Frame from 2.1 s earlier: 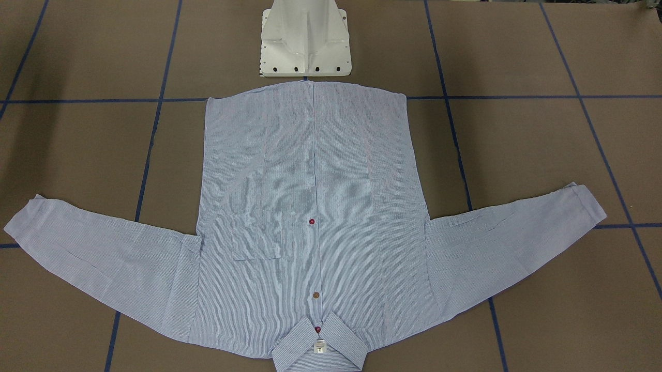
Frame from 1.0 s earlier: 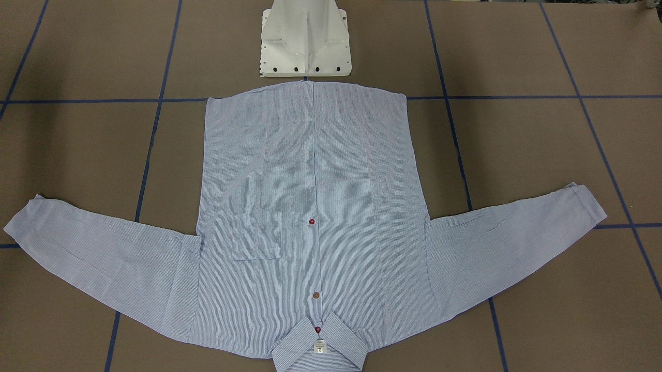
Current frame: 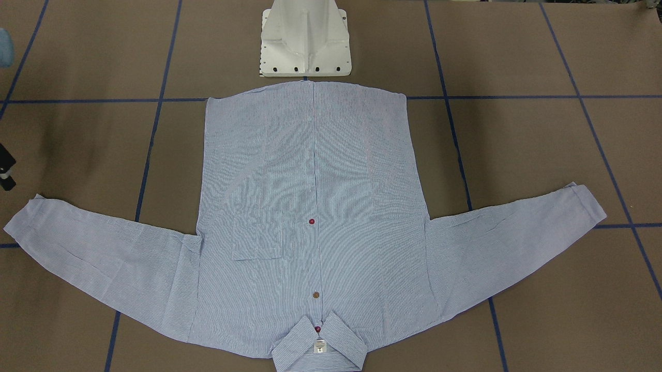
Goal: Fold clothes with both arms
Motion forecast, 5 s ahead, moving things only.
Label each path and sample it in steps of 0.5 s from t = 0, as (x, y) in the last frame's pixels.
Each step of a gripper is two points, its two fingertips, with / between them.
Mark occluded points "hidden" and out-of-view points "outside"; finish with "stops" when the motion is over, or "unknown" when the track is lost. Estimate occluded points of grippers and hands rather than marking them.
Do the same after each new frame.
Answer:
light blue striped shirt: (310, 231) (310, 231) (310, 231) (310, 231) (310, 231) (310, 231) (310, 231) (316, 231) (324, 231) (329, 231) (333, 229)
robot's right gripper: (5, 187)/outside (18, 198)/outside (26, 197)/(5, 195) (39, 198)/(20, 196) (43, 200)/(25, 199) (43, 202)/(28, 200) (34, 202)/(34, 202) (29, 202)/(29, 202) (95, 223)/(95, 223) (237, 224)/(237, 224) (318, 231)/(318, 231)

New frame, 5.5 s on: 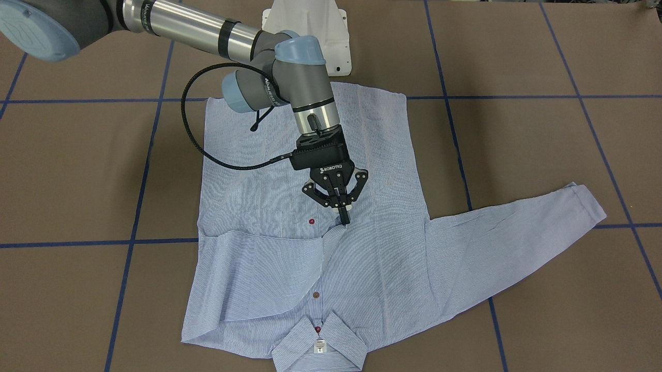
robot's left gripper: outside outside outside outside outside outside outside/(636, 167) (622, 187)/(593, 181) (595, 191)/(574, 187) (587, 195)/(566, 191) (588, 193)/(567, 189)
robot's right gripper: (347, 223)/(347, 223) (364, 220)/(364, 220) (380, 215)/(380, 215) (402, 201)/(374, 198) (393, 215)/(346, 207) (276, 227)/(224, 225) (75, 197)/(16, 207) outside outside stops

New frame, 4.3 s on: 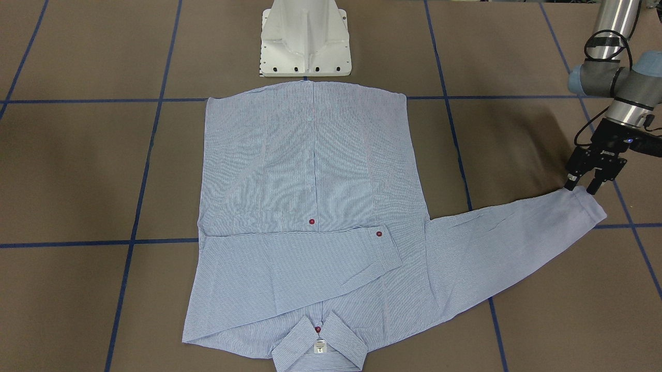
light blue striped shirt: (336, 227) (336, 227) (336, 227) (333, 227) (329, 226) (326, 225) (322, 224) (318, 223) (313, 221) stops
robot's left gripper: (589, 194)/(568, 190) (587, 194)/(566, 190) (588, 193)/(568, 189) (577, 193)/(575, 193) (560, 192)/(559, 191) (484, 199)/(484, 199) (351, 208)/(350, 208) (290, 207)/(289, 207) (267, 200)/(266, 200) (255, 193)/(236, 181) (296, 185)/(264, 164)
robot's right gripper: outside outside outside outside outside outside outside outside outside outside (52, 158)/(3, 165)

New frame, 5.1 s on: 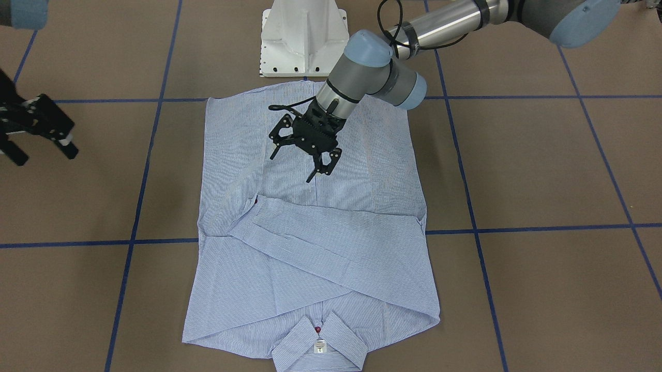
robot's left gripper: (306, 180)/(274, 159) (377, 145)/(344, 126) (420, 125)/(387, 115) (419, 109)/(389, 103) (412, 103)/(391, 101) (409, 102)/(395, 101) (407, 99)/(394, 98) (404, 98)/(396, 98) (397, 95)/(397, 95) stops
robot's right gripper: (74, 156)/(27, 162) (175, 123)/(136, 125) (207, 102)/(171, 104) (209, 101)/(174, 103) (210, 100)/(175, 102) (211, 100)/(176, 102) (211, 99)/(176, 102) (212, 99)/(176, 101) (210, 99)/(175, 101) (197, 95)/(164, 98) (206, 94)/(180, 96)

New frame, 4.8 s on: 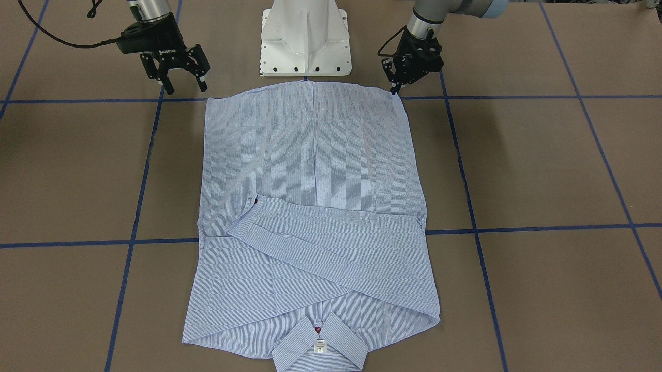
light blue striped shirt: (312, 221) (312, 221) (312, 221) (312, 221) (311, 219) (309, 213) (308, 194) (307, 159) (307, 157) (309, 180) (311, 202)
robot's left gripper: (393, 95)/(393, 95) (394, 97)/(394, 97) (394, 98)/(394, 98) (394, 97)/(394, 97) (393, 96)/(393, 96) (388, 84)/(388, 84) (383, 20)/(383, 20) (394, 1)/(394, 1) (395, 58)/(395, 57) (413, 119)/(413, 119) (420, 191)/(420, 191)
robot's right gripper: (204, 92)/(173, 95) (205, 98)/(192, 99) (214, 103)/(203, 103) (214, 104)/(204, 103) (214, 103)/(210, 103) (211, 98)/(211, 98) (195, 39)/(195, 39) (188, 22)/(187, 22) (181, 58)/(180, 58) (184, 131)/(183, 131) (200, 200)/(200, 200)

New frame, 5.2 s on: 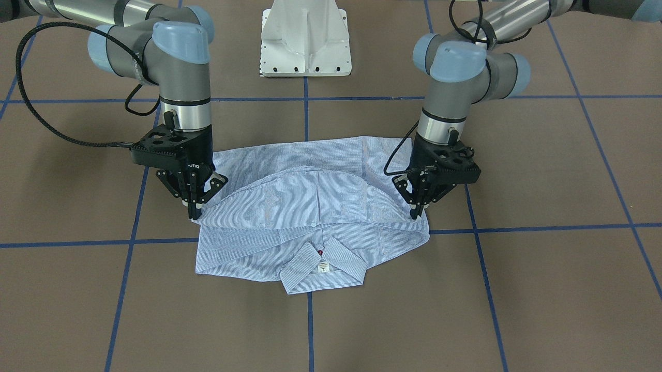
light blue striped shirt: (311, 212) (311, 212) (310, 213) (309, 214) (308, 215) (309, 216) (309, 216) (309, 216) (309, 216) (312, 216) (325, 218)
robot's left gripper: (415, 217)/(415, 217) (420, 235)/(420, 235) (423, 238)/(423, 238) (425, 244)/(425, 244) (425, 244)/(424, 244) (435, 219)/(401, 208) (427, 171)/(395, 160) (422, 156)/(394, 146) (409, 152)/(394, 147) (410, 152)/(398, 148) (416, 151)/(416, 151)
robot's right gripper: (196, 217)/(196, 217) (184, 241)/(183, 241) (196, 262)/(195, 262) (188, 268)/(188, 268) (189, 268)/(184, 267) (215, 254)/(180, 250) (217, 232)/(175, 230) (219, 229)/(177, 227) stops

